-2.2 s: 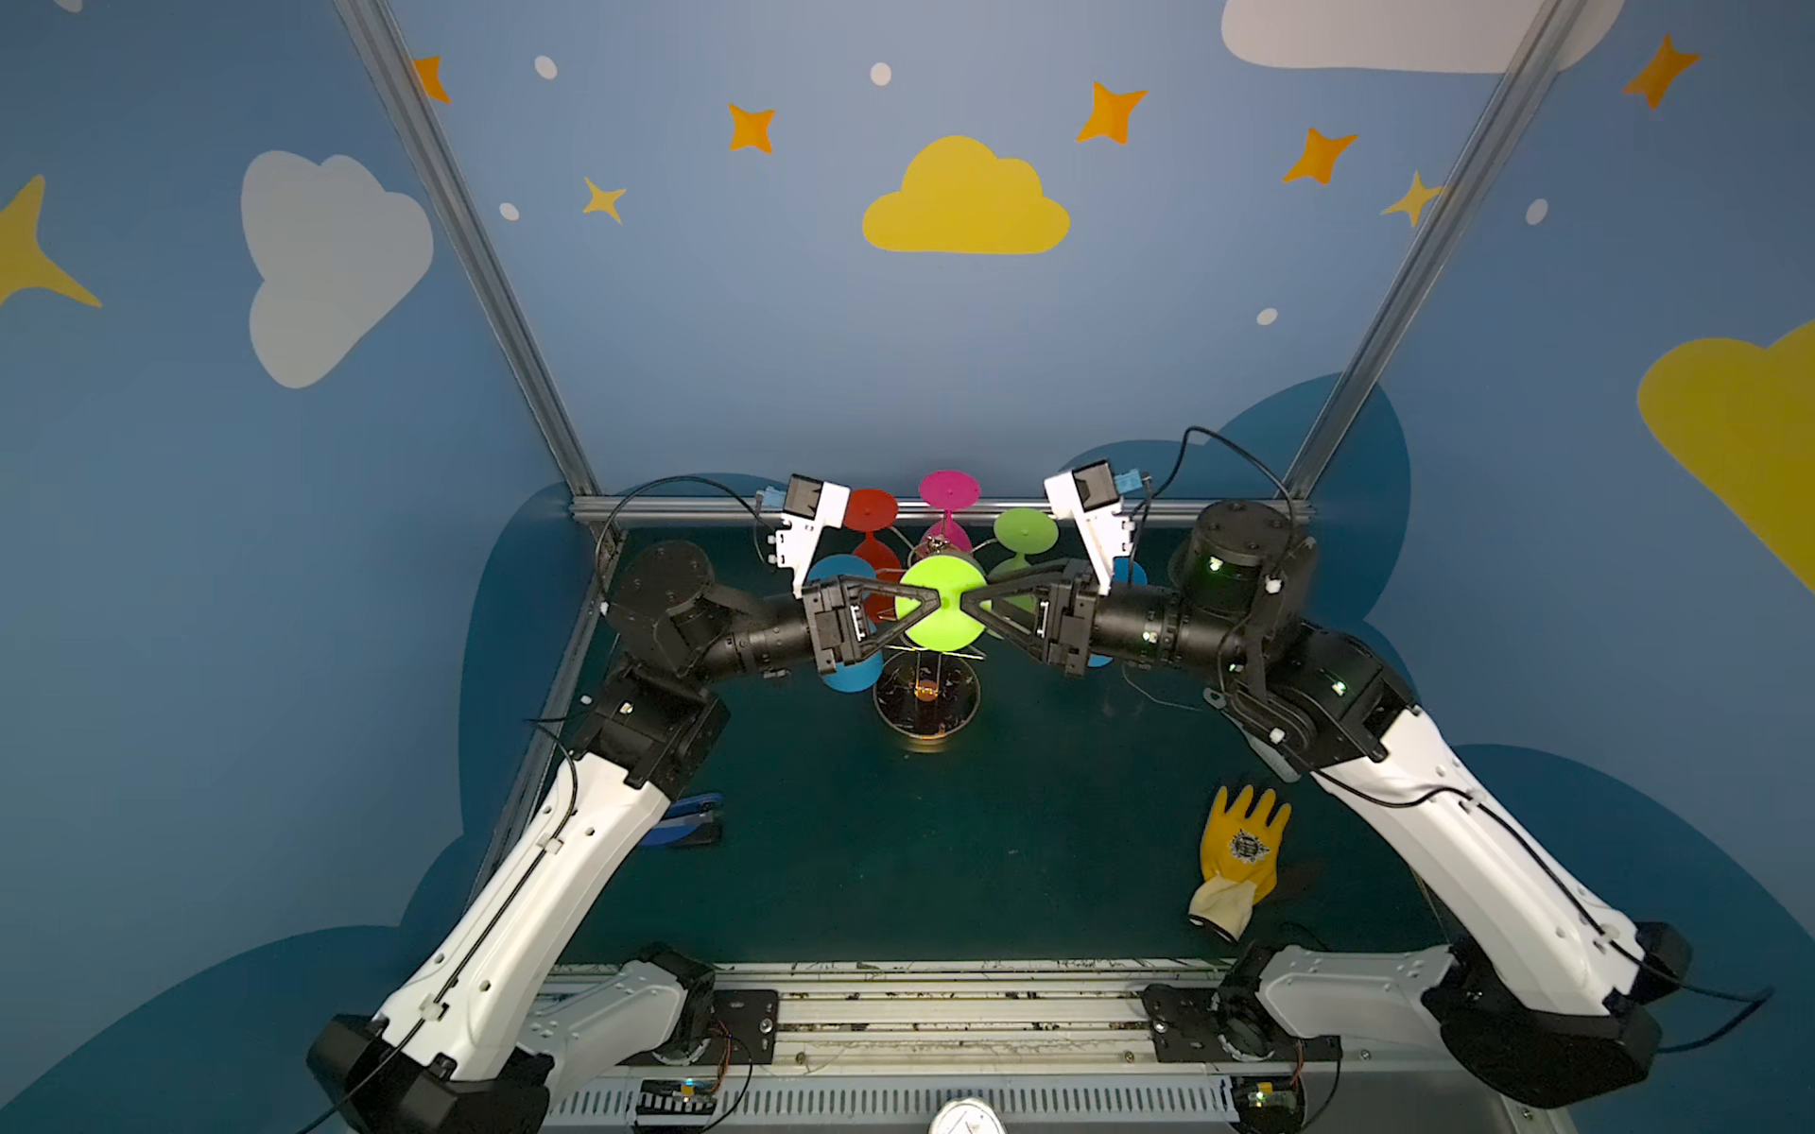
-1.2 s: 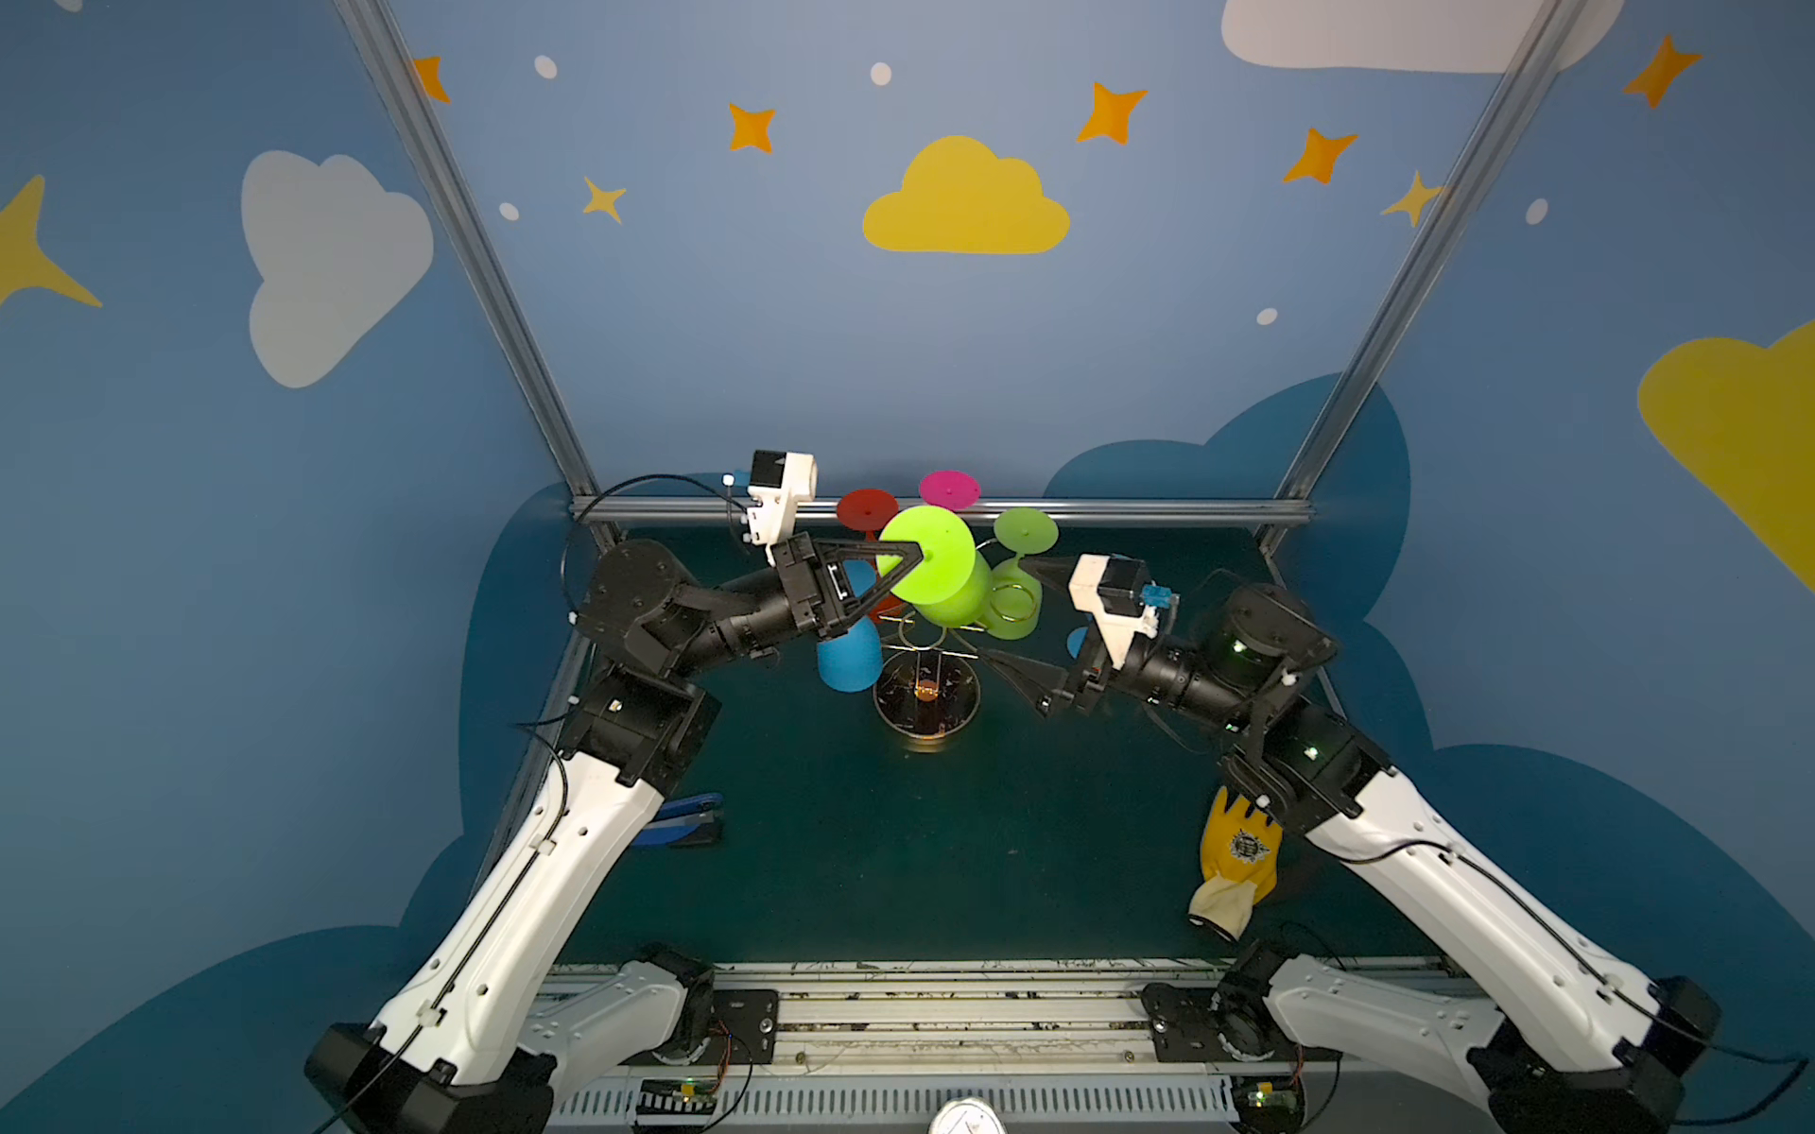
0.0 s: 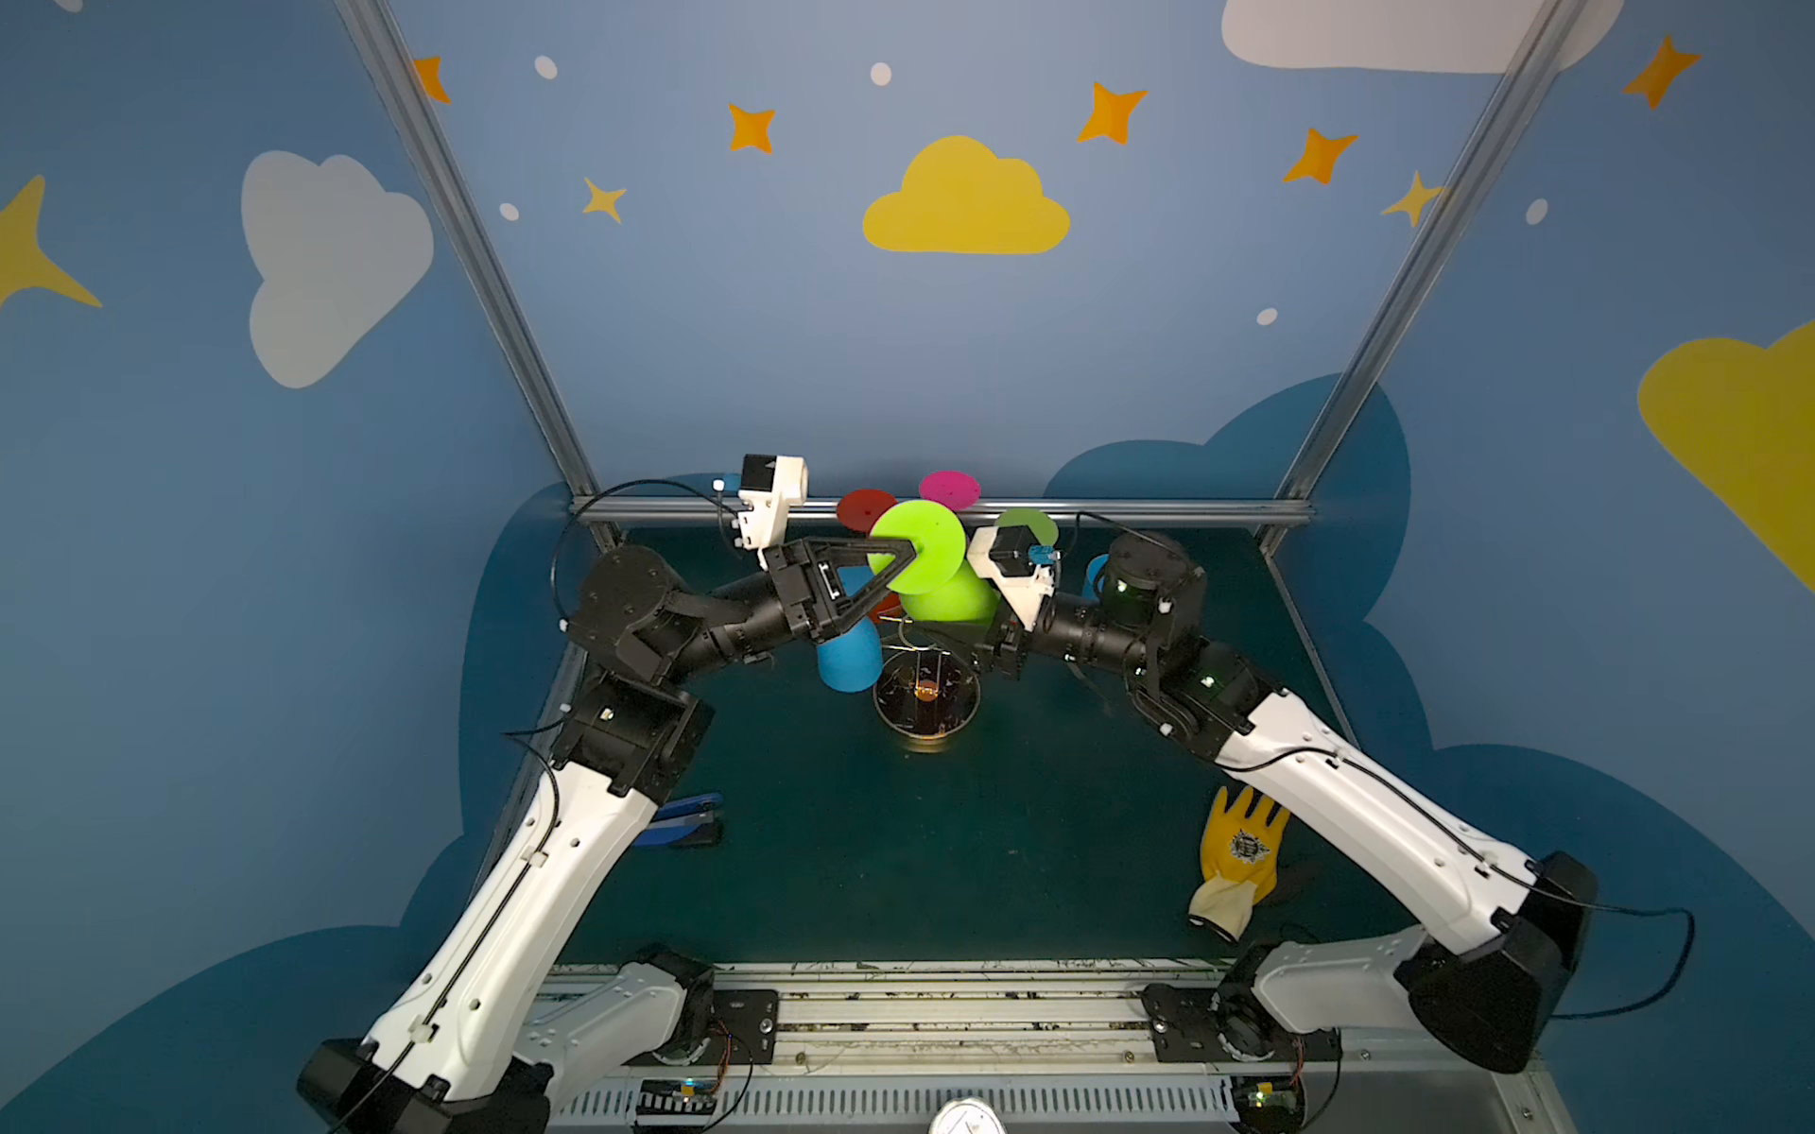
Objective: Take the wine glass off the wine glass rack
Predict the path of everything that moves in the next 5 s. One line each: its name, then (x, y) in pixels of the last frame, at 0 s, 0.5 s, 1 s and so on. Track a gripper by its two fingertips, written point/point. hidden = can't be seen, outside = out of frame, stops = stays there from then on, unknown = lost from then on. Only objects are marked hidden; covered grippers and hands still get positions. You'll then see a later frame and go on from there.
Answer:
green plastic wine glass: (936, 570) (1003, 591) (1037, 611) (1010, 628) (982, 639) (975, 643) (969, 643) (965, 626) (960, 612) stops
left gripper: (910, 544)/(913, 553) (868, 541)/(899, 569) (856, 552)/(895, 592) (893, 576)/(917, 617) (916, 581)/(933, 618) (908, 579)/(919, 602) (898, 578)/(903, 589) (876, 575)/(880, 585) (858, 572)/(862, 581) (854, 570)/(859, 578) (842, 567)/(876, 584)
right gripper: (907, 627)/(961, 576) (982, 646)/(1027, 599) (1019, 663)/(1061, 619) (991, 676)/(1037, 635) (964, 683)/(1012, 645) (956, 683)/(1004, 649) (960, 678)/(1006, 647) (1011, 649)/(1044, 620) (1047, 626)/(1068, 599) (1021, 624)/(1032, 601) (1024, 615)/(1032, 595)

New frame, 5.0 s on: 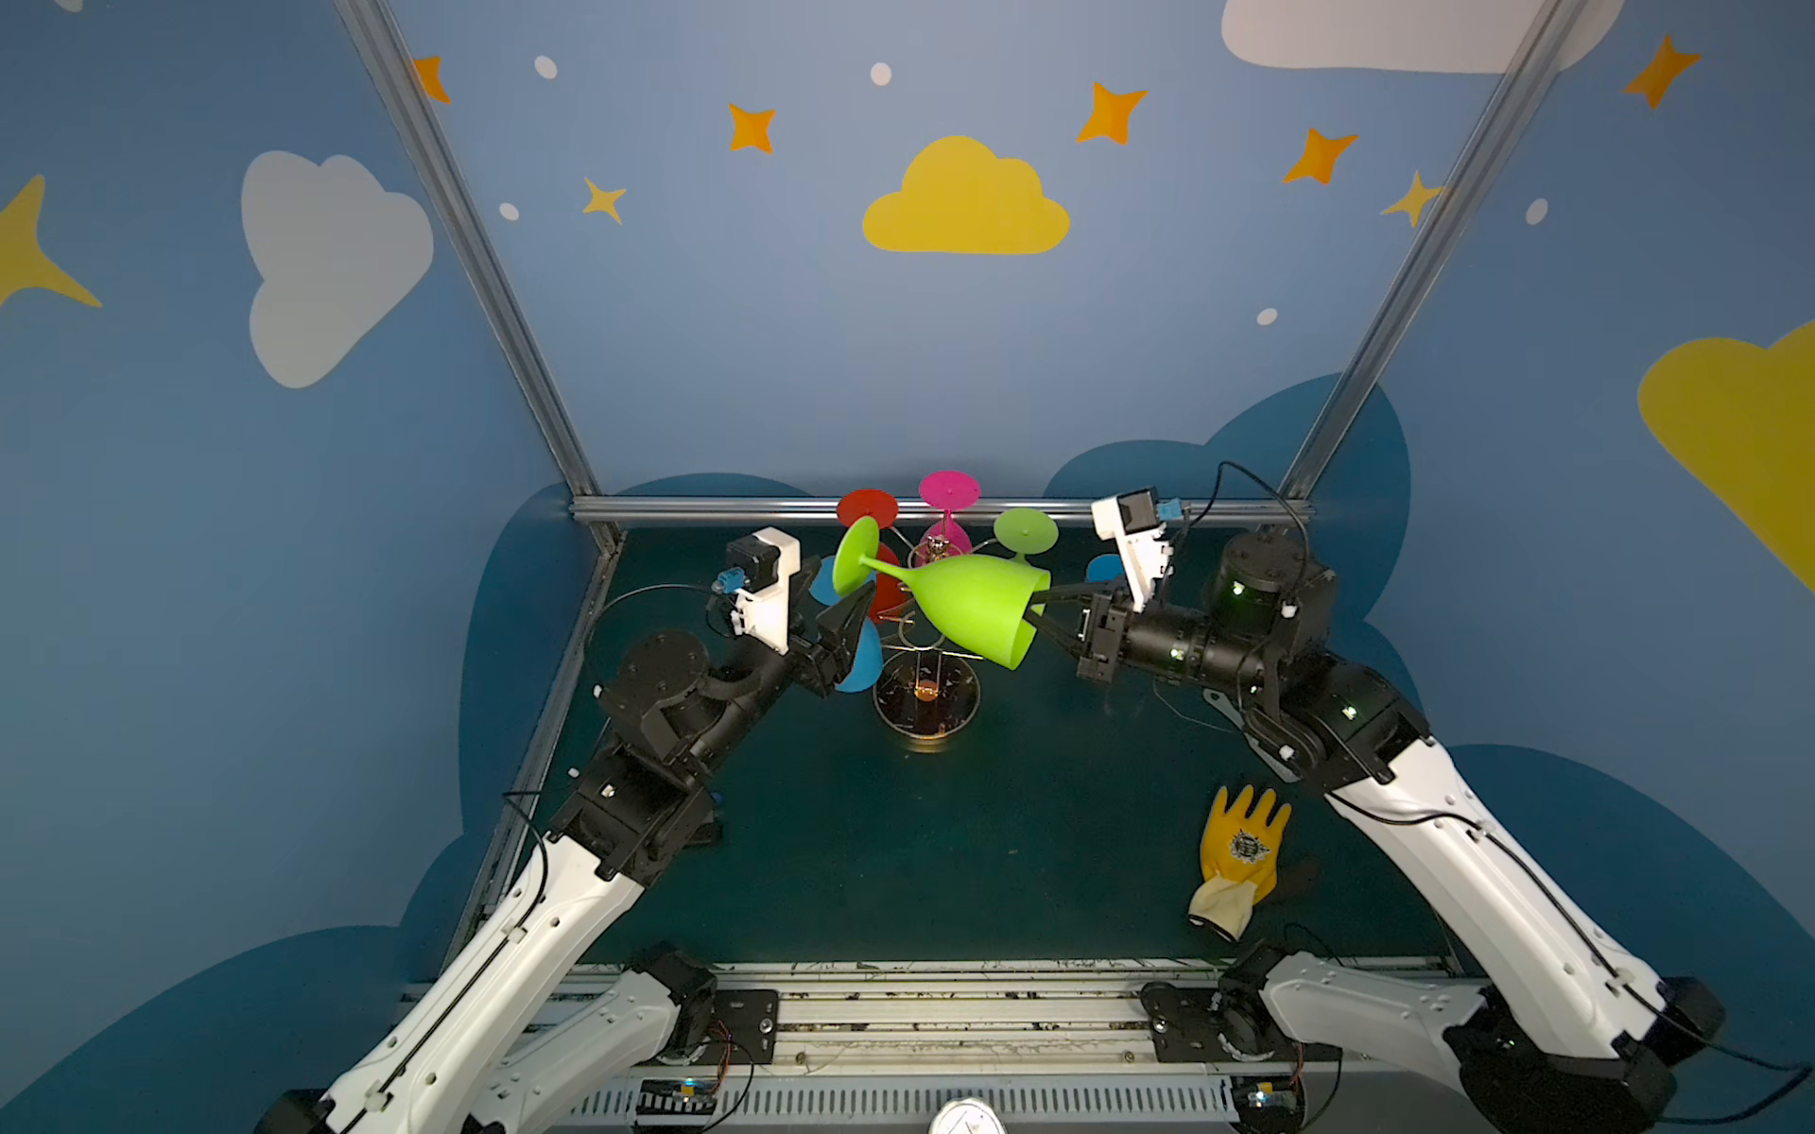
green plastic wine glass: (959, 598) (1106, 607) (1143, 727) (1154, 741) (1173, 708) (1177, 664) (1178, 628) stops
left gripper: (842, 567)/(876, 584) (786, 570)/(783, 595) (736, 591)/(736, 610) (726, 608)/(727, 625) stops
right gripper: (1024, 615)/(1032, 595) (1168, 629)/(1177, 615) (1191, 726)/(1193, 713) (1184, 730)/(1184, 713) (1199, 695)/(1199, 678) (1196, 646)/(1198, 631) (1192, 605)/(1195, 591) (1185, 598)/(1188, 584) (1183, 595)/(1194, 576) (1201, 596)/(1209, 574) (1207, 610)/(1216, 590)

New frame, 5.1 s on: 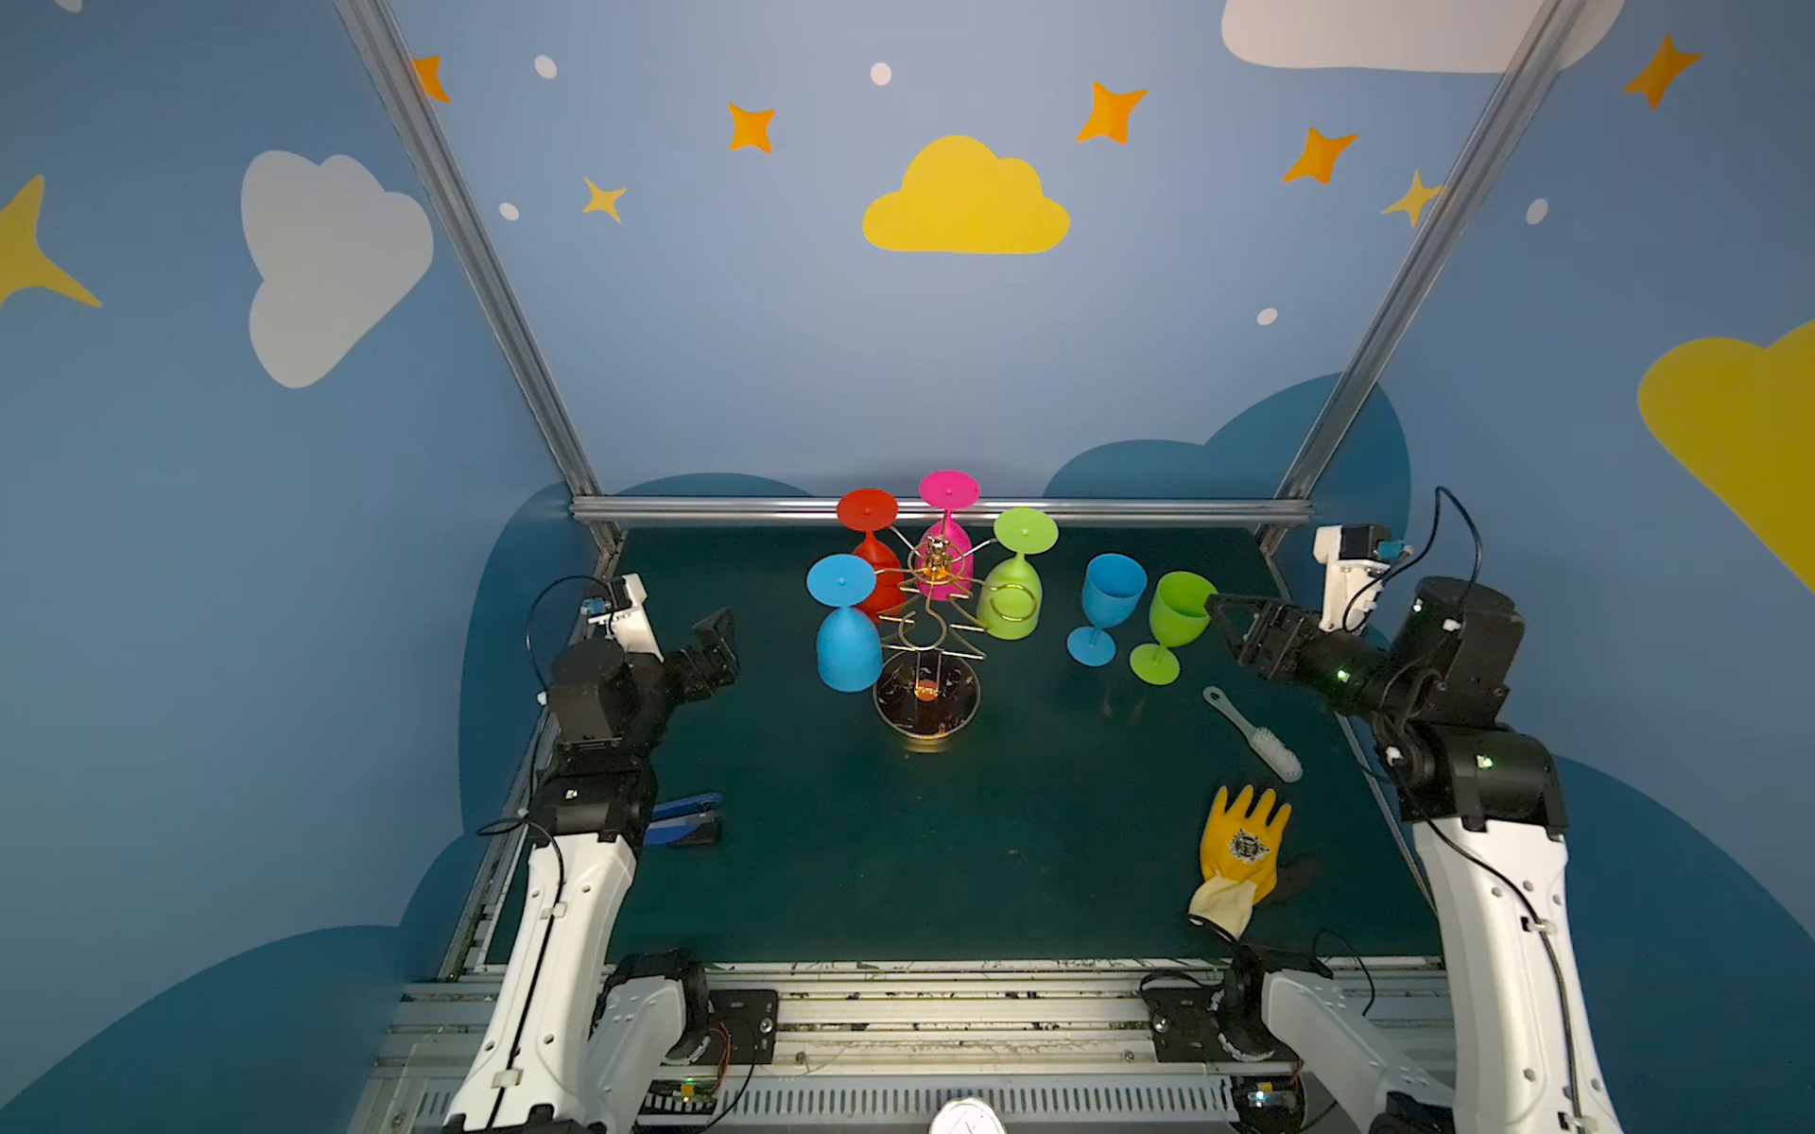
blue plastic wine glass: (845, 629) (845, 629) (845, 629) (845, 629) (845, 629) (845, 629) (845, 627) (839, 611) (831, 594) (838, 589) (852, 584)
left gripper: (729, 604)/(732, 621) (750, 607)/(758, 632) (783, 594)/(788, 617) (815, 581)/(818, 601) (834, 578)/(837, 594) (836, 576)/(839, 589) (833, 576)/(836, 584) (827, 572)/(830, 581) (822, 565)/(825, 573) (830, 558)/(833, 567) (845, 551)/(848, 559)
right gripper: (1208, 612)/(1217, 593) (1182, 663)/(1198, 643) (1170, 663)/(1188, 645) stops

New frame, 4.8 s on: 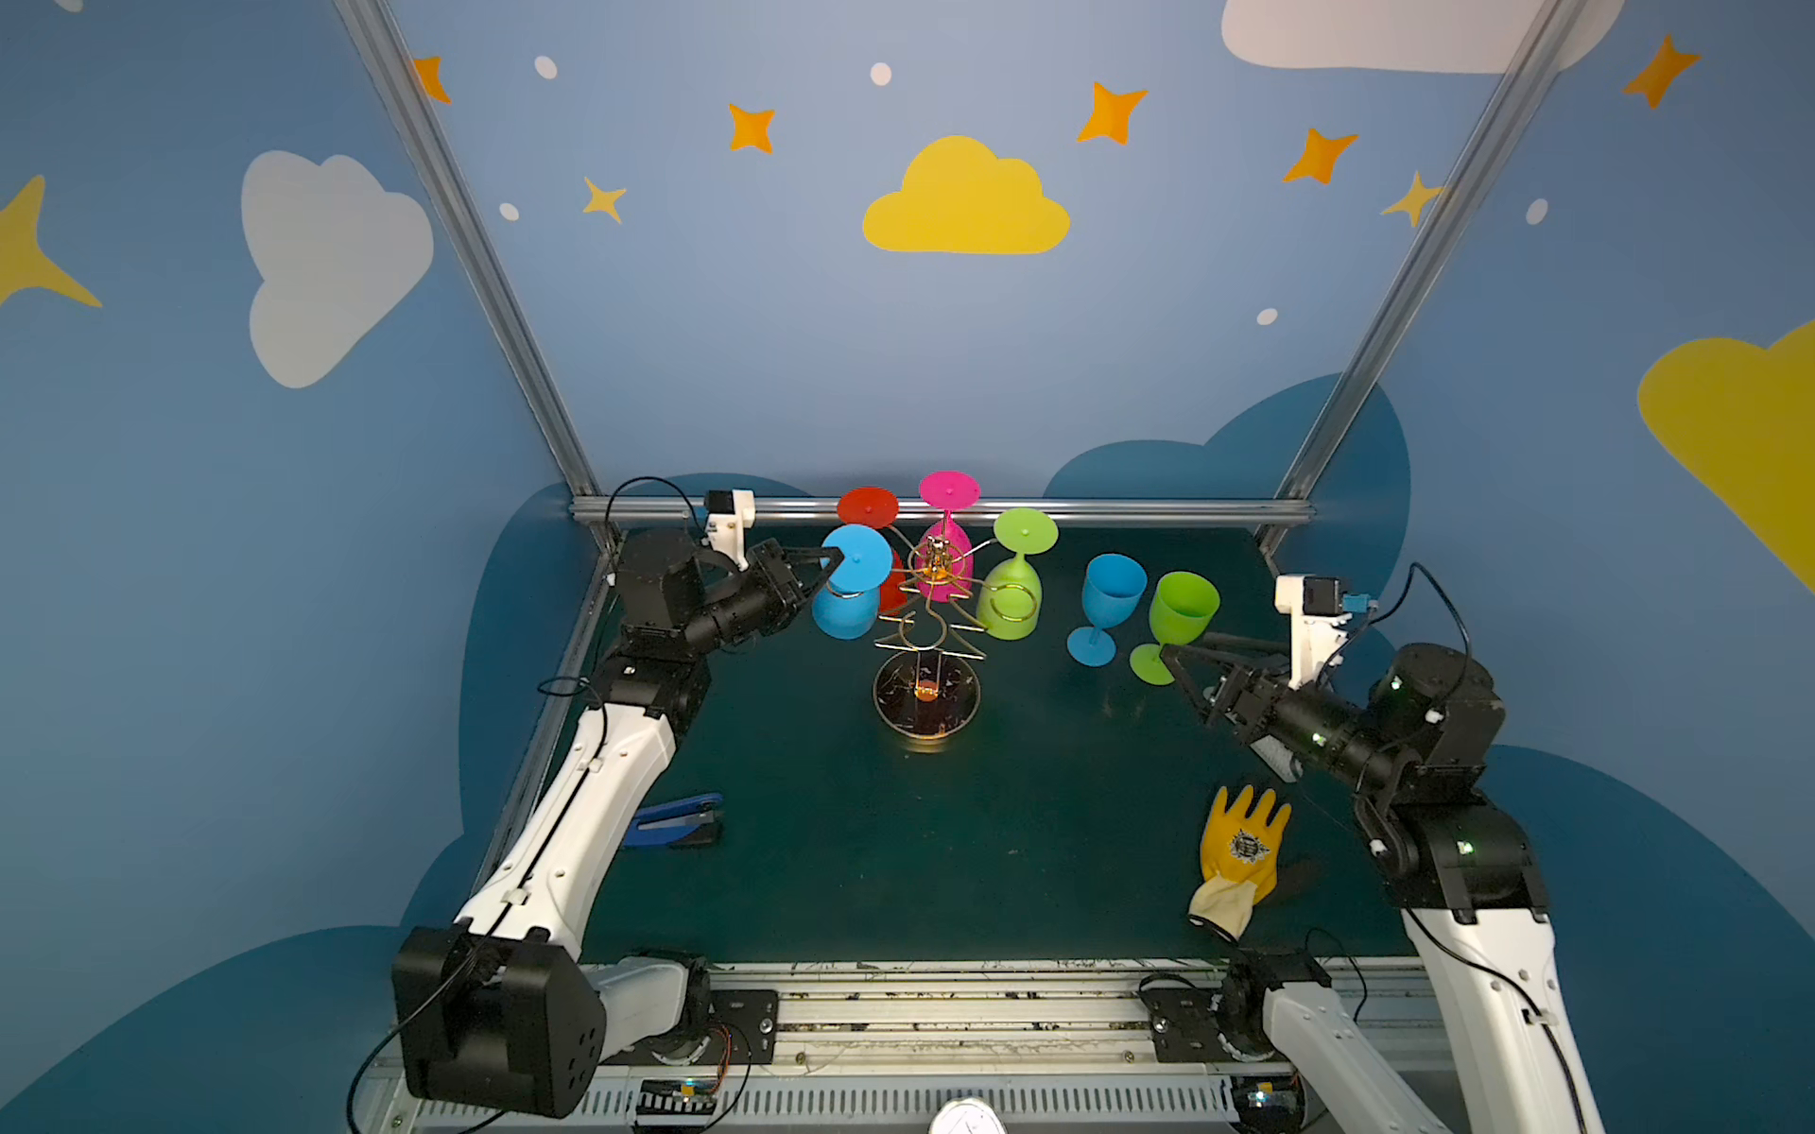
blue plastic wine glass: (851, 584) (854, 584) (856, 578) (855, 578) (831, 570) (750, 555) (728, 553) (765, 564) (802, 574) (824, 577) (837, 574)
left gripper: (842, 553)/(845, 561) (851, 547)/(854, 556) (856, 541)/(859, 550) (855, 541)/(858, 549) (831, 531)/(833, 539) (739, 520)/(742, 529) (706, 523)/(709, 532) (735, 536)/(737, 544) (763, 548)/(766, 556) (784, 552)/(786, 561) (799, 551)/(802, 559)
right gripper: (1160, 655)/(1180, 641) (1160, 655)/(1180, 641) (1160, 655)/(1180, 641) (1163, 655)/(1183, 641) (1165, 655)/(1185, 639) (1158, 657)/(1178, 640) (1113, 659)/(1131, 628) (1044, 661)/(1059, 606) (975, 663)/(987, 584) (918, 656)/(937, 576) (869, 643)/(901, 576)

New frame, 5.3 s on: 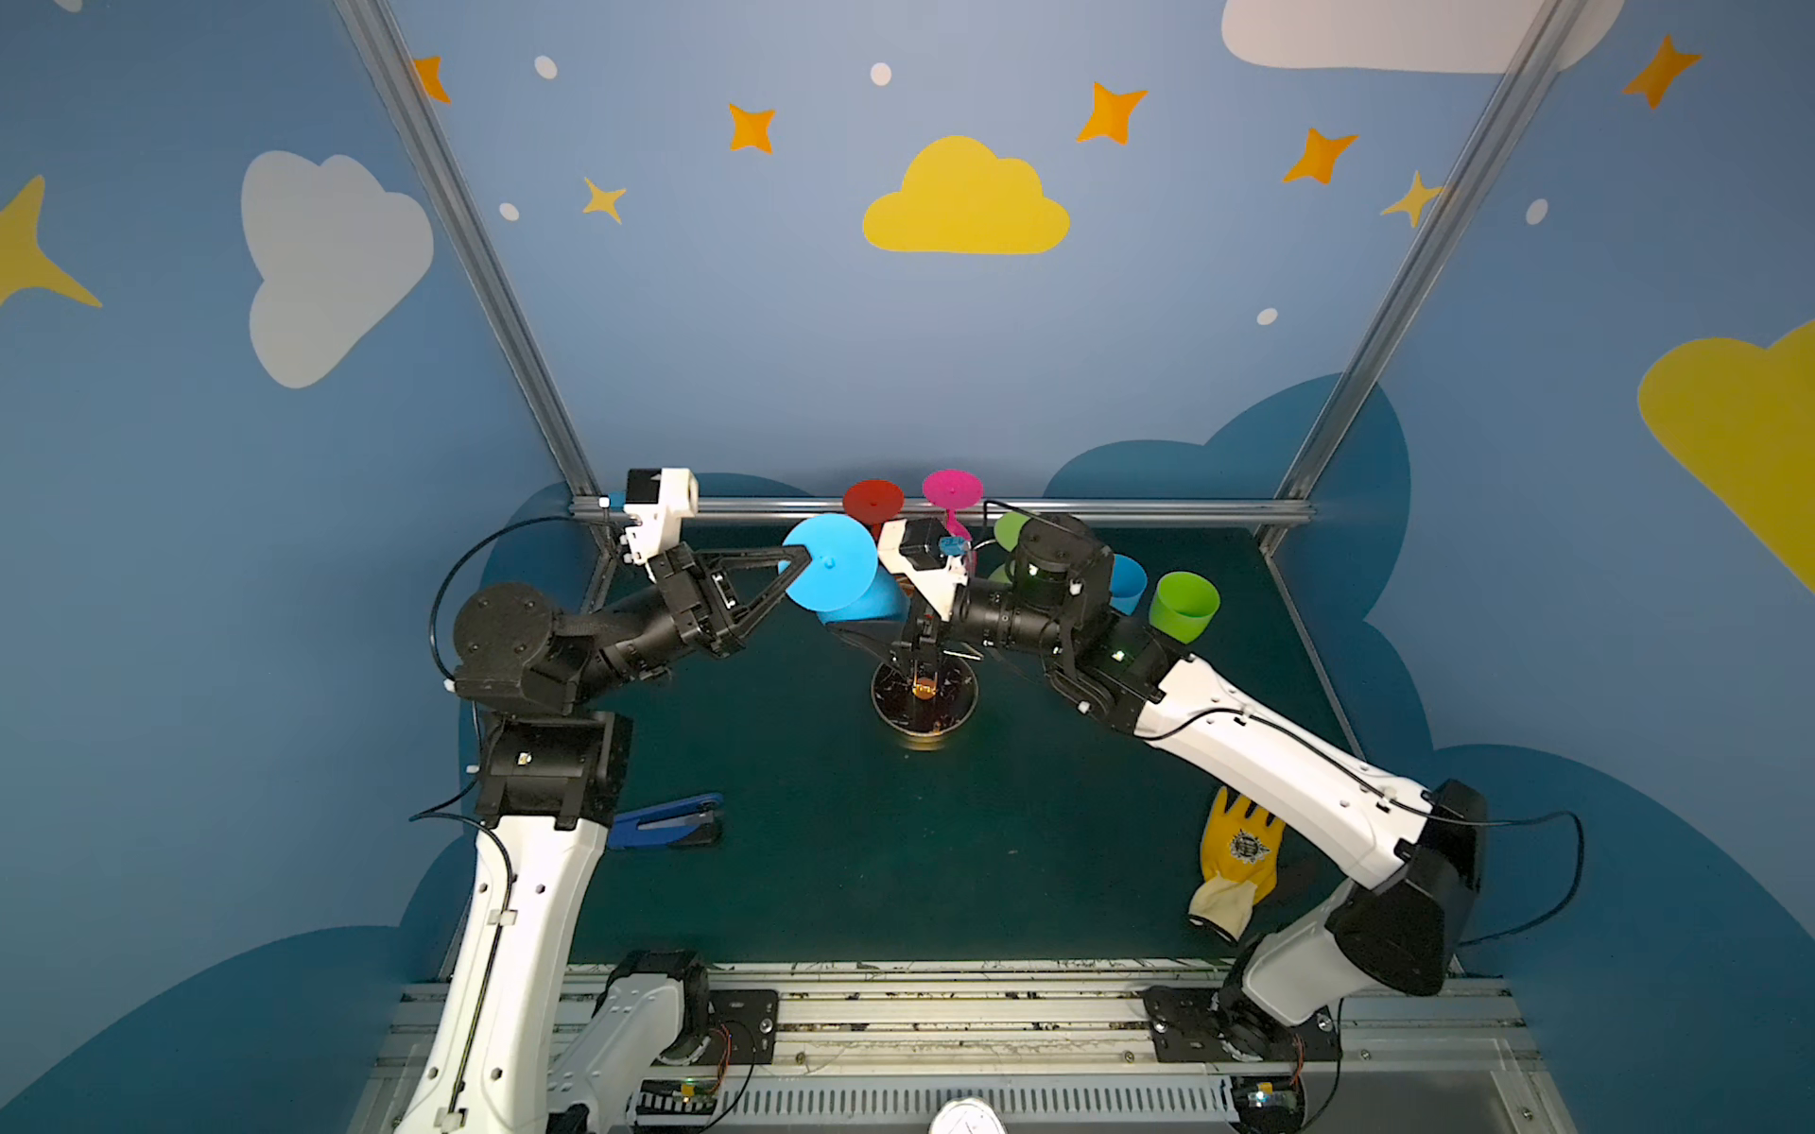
blue plastic wine glass: (845, 573) (848, 573) (859, 576) (951, 602) (1007, 618) (981, 638) (978, 643) (983, 636) (983, 613) (977, 602) (972, 601)
left gripper: (808, 550)/(811, 558) (811, 544)/(814, 553) (808, 530)/(811, 547) (815, 530)/(838, 556) (851, 556)/(893, 595) (916, 578)/(933, 618) (918, 577)/(928, 599) (910, 573)/(917, 584) (888, 568)/(895, 579) (876, 565)/(881, 577) (874, 566)/(879, 577)
right gripper: (839, 635)/(879, 576) (837, 641)/(882, 584) (845, 638)/(888, 590) (935, 657)/(980, 614) (990, 672)/(1035, 629) (967, 692)/(1012, 646) (960, 694)/(1007, 652) (977, 678)/(1021, 642) (1044, 654)/(1079, 621) (1063, 634)/(1091, 607) (1038, 624)/(1055, 601)

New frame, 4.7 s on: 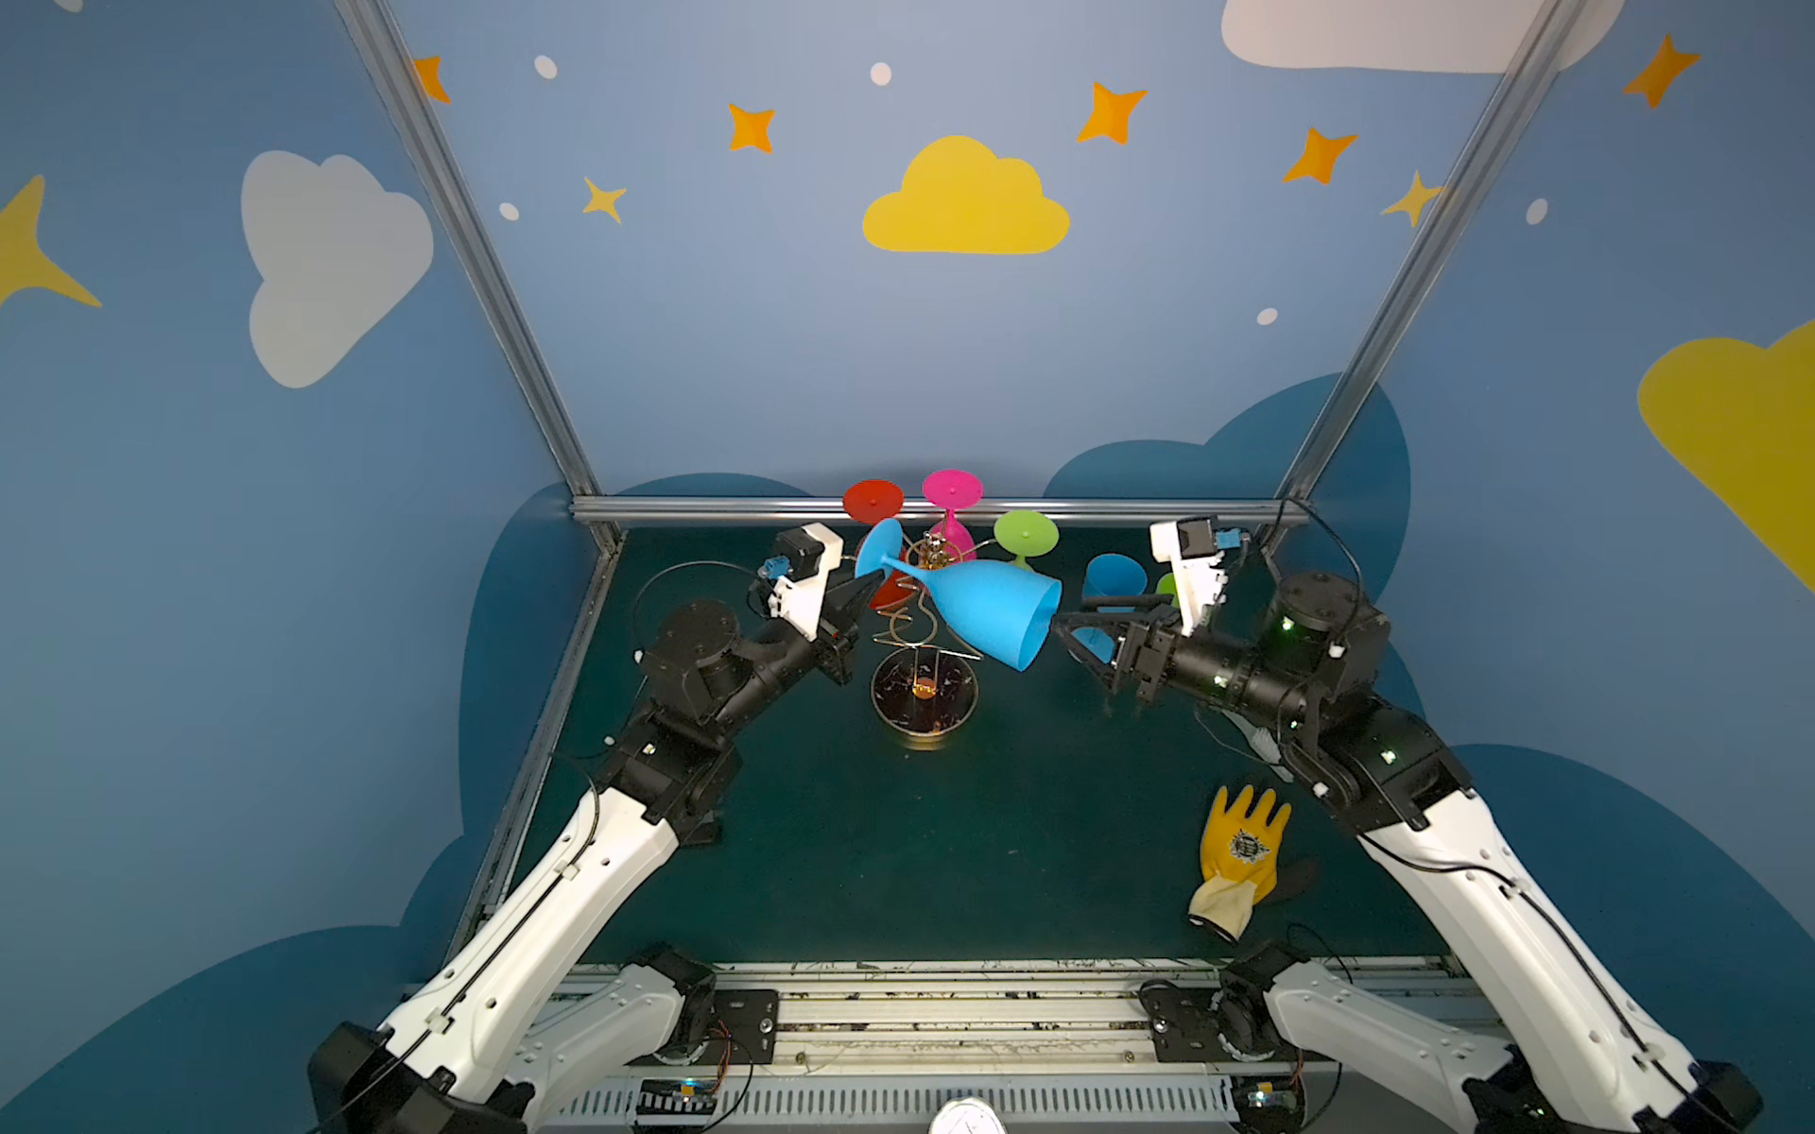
blue plastic wine glass: (976, 601) (970, 601) (1044, 584) (1148, 683) (1205, 737) (1252, 700) (1266, 641) (1260, 616) stops
left gripper: (874, 564)/(879, 576) (874, 567)/(879, 578) (859, 598)/(893, 593) (770, 575)/(775, 595) (749, 570)/(752, 595) (749, 574)/(752, 598) stops
right gripper: (1055, 624)/(1080, 601) (1027, 624)/(1038, 601) (1095, 610)/(1106, 590) (1196, 695)/(1203, 682) (1237, 743)/(1240, 725) (1274, 701)/(1277, 684) (1282, 637)/(1287, 620) (1280, 605)/(1284, 590) (1283, 596)/(1286, 582) (1275, 602)/(1278, 582) (1270, 607)/(1276, 576)

